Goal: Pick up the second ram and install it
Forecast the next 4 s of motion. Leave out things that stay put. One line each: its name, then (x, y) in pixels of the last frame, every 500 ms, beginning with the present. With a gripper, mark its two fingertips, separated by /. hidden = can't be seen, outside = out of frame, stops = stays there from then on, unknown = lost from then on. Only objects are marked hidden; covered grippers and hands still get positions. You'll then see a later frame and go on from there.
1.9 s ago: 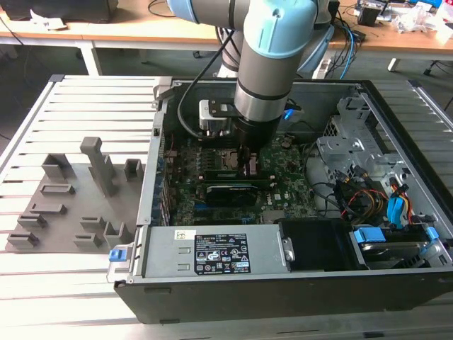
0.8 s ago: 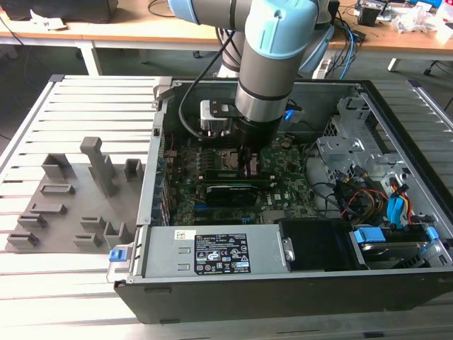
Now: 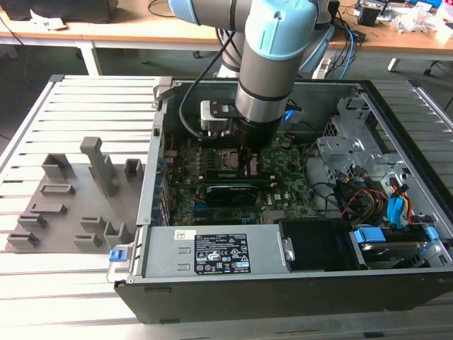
black robot gripper: (246, 178)/(246, 173) (245, 173)/(246, 167) (245, 169)/(246, 162) (245, 164)/(246, 156) (245, 160)/(246, 151) (250, 163)/(250, 155) (254, 166)/(255, 159) (259, 169)/(259, 163) (264, 172)/(264, 166)

